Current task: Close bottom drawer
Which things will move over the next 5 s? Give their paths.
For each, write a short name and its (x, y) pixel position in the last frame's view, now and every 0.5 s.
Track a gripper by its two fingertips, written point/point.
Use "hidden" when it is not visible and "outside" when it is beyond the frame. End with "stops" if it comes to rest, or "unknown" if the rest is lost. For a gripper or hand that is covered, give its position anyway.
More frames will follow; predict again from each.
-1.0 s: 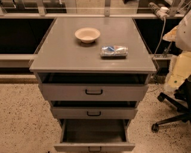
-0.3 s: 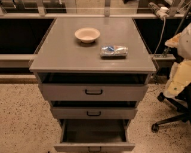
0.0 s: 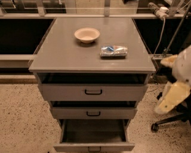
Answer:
robot gripper with yellow fingers: (161, 62)/(158, 111) (147, 90)/(140, 127) (142, 100)/(137, 119) (138, 109)/(137, 114) (138, 119)/(138, 122) (134, 127)/(134, 130) (130, 133)/(129, 136) (126, 138)/(126, 140) (126, 141)/(126, 144) (127, 148)/(127, 151) outside

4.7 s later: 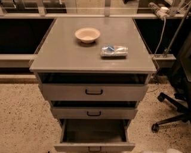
gray drawer with black handle: (94, 135) (94, 135) (94, 135) (94, 135) (94, 135) (94, 134) (94, 131) (94, 127) (94, 122) stops
robot gripper with yellow fingers: outside outside outside (125, 145)/(124, 148) (125, 147)/(125, 149) (124, 147)/(123, 149) (118, 145)/(117, 146) (118, 137)/(118, 139) (119, 130)/(118, 132) (125, 137)/(124, 139) (124, 139)/(123, 141)

